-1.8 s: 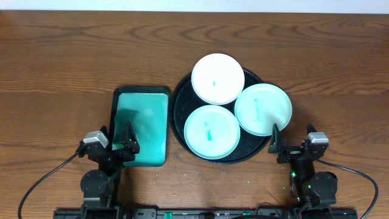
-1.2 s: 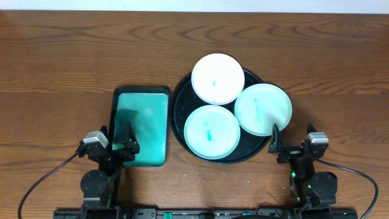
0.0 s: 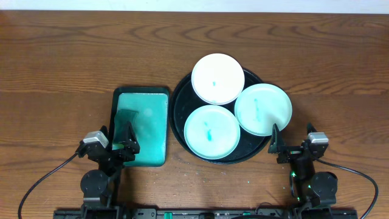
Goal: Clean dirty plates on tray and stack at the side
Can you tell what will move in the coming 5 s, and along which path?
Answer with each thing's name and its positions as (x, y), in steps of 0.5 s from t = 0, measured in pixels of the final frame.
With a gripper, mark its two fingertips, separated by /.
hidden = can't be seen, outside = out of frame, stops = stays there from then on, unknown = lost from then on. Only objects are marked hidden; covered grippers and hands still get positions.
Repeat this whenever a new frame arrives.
green and yellow sponge: (125, 128) (125, 128) (125, 128) (125, 128) (125, 128) (125, 128) (125, 128) (125, 129) (125, 129) (133, 123) (175, 112)
robot's left gripper: (106, 128)/(129, 126) (106, 128)/(129, 126) (106, 128)/(129, 126) (106, 128)/(129, 126) (109, 127)/(131, 125) (101, 128)/(127, 118) (104, 125)/(130, 116) (106, 122)/(131, 115) (121, 125)/(134, 121) (133, 125)/(135, 124) (174, 104)/(175, 104)
robot's right gripper: (276, 125)/(307, 124) (276, 125)/(307, 124) (276, 125)/(307, 124) (276, 125)/(307, 124) (271, 125)/(301, 119) (263, 108)/(293, 102) (235, 127)/(250, 126) (237, 132)/(237, 132) (236, 130)/(236, 130) stops

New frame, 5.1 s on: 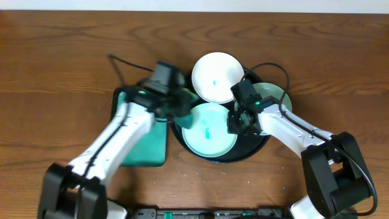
mint green plate: (210, 130) (210, 130) (208, 129) (208, 129) (208, 128) (207, 128) (206, 122) (181, 104) (141, 88) (138, 89) (155, 87)
green and yellow sponge: (185, 110) (211, 129) (196, 123) (216, 127) (199, 124) (167, 115) (143, 115) (139, 123) stops
robot's left gripper: (190, 107)/(191, 107) (220, 127)/(221, 127) (193, 122)/(195, 122) (227, 129)/(229, 129) (204, 136)/(205, 136) (169, 109)/(171, 108) (135, 117)/(147, 114) (109, 104)/(132, 96) (90, 125)/(118, 118) stops
robot's right gripper: (235, 127)/(235, 127) (235, 127)/(235, 127) (235, 128)/(235, 128) (235, 128)/(235, 128) (234, 128)/(234, 128) (234, 129)/(234, 129) (233, 126)/(233, 126) (208, 79)/(208, 79) (163, 71)/(163, 71) (151, 79)/(151, 79) (155, 79)/(155, 79)

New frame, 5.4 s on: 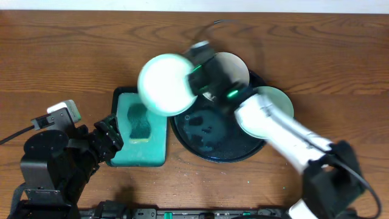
mint green plate: (168, 85) (310, 75) (317, 102) stops
mint green plate: (264, 113) (264, 113) (264, 113) (257, 118) (252, 122) (248, 124) (226, 124) (210, 123) (208, 124) (207, 126) (206, 127)
green and yellow sponge: (139, 123) (139, 123) (139, 123) (139, 123) (139, 123) (139, 123) (139, 123) (139, 123) (140, 123) (142, 114) (170, 104)
robot's left gripper: (89, 126)/(117, 118) (89, 122)/(117, 115) (89, 120)/(117, 113) (89, 119)/(117, 112) (89, 119)/(117, 112) (90, 118)/(118, 111) (95, 123)/(122, 115) (115, 119)/(139, 113) (133, 126)/(144, 124) (141, 123)/(142, 123) (169, 99)/(170, 99)
robot's right gripper: (195, 70)/(195, 70) (341, 90)/(341, 90) (328, 104)/(336, 112) (286, 99)/(296, 103) (285, 109)/(285, 109) (272, 122)/(278, 123) (253, 122)/(253, 122) (234, 114)/(234, 114) (230, 123)/(235, 122) (232, 126)/(240, 125) (231, 126)/(231, 126)

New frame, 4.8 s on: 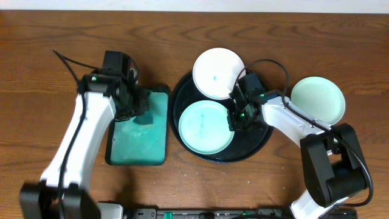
mint green plate: (206, 127) (206, 127) (206, 127) (205, 126) (204, 126) (203, 126) (203, 123) (174, 104) (144, 88) (141, 82) (159, 86)
green and yellow sponge: (143, 109) (187, 108) (197, 120) (193, 121) (189, 122) (169, 117) (138, 118) (134, 127) stops
robot's left gripper: (142, 109)/(144, 109) (199, 111)/(201, 111) (189, 124)/(191, 123) (219, 127)/(221, 127) (186, 130)/(187, 130) (165, 113)/(167, 113) (128, 121)/(136, 117) (114, 109)/(135, 101) (104, 118)/(127, 111) stops
robot's right gripper: (231, 126)/(231, 126) (231, 126)/(231, 126) (231, 126)/(231, 126) (231, 127)/(231, 127) (230, 128)/(230, 128) (229, 128)/(229, 128) (230, 125)/(230, 125) (193, 80)/(193, 80) (162, 72)/(162, 72) (163, 69)/(163, 69) (163, 69)/(163, 69)

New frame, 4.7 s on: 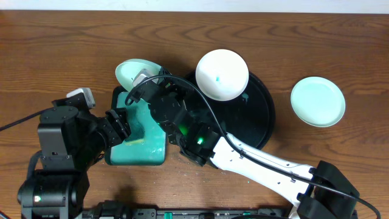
mint green plate: (142, 79) (173, 91) (220, 99) (290, 100) (318, 100) stops
white plate: (222, 75) (222, 75) (222, 75) (222, 75) (227, 81) (235, 92) (243, 103) (243, 105) (230, 109) (217, 118) (215, 122)
robot's left gripper: (105, 118)/(128, 111) (108, 117)/(130, 109) (112, 119)/(134, 111) (113, 118)/(134, 110) (113, 118)/(134, 110) (107, 125)/(130, 117) (105, 126)/(126, 119) (107, 126)/(127, 119) (107, 127)/(128, 119) (117, 124)/(136, 117) (138, 127)/(139, 127)
robot's right gripper: (163, 69)/(163, 69) (180, 76)/(180, 76) (247, 82)/(247, 82) (337, 107)/(343, 114) (271, 72)/(286, 76) (245, 85)/(245, 85) (248, 100)/(252, 100) (252, 126)/(264, 129) (253, 119)/(253, 119) (242, 114)/(242, 114) (240, 115)/(240, 115)

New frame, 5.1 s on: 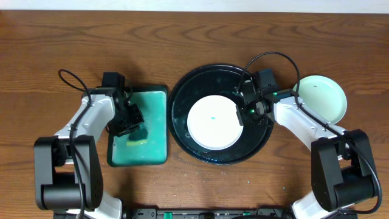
green and yellow sponge: (136, 128) (146, 128) (148, 128) (153, 119) (212, 108) (213, 121) (212, 126) (211, 130) (191, 129) (143, 121) (142, 121)
robot's left gripper: (137, 128)/(138, 127) (140, 115)/(142, 115) (144, 128)/(151, 126) (153, 114)/(154, 114) (215, 107)/(216, 107) (212, 122)/(214, 121) (193, 119)/(194, 119) (227, 130)/(228, 130) (188, 121)/(189, 121) (134, 116)/(147, 113) (113, 105)/(140, 98)
robot's right gripper: (240, 115)/(240, 115) (242, 115)/(242, 115) (242, 116)/(242, 116) (237, 115)/(237, 115) (236, 117)/(236, 117) (237, 118)/(237, 118) (235, 119)/(235, 119) (236, 119)/(236, 119) (236, 119)/(236, 119) (236, 118)/(236, 118) (209, 90)/(210, 90)

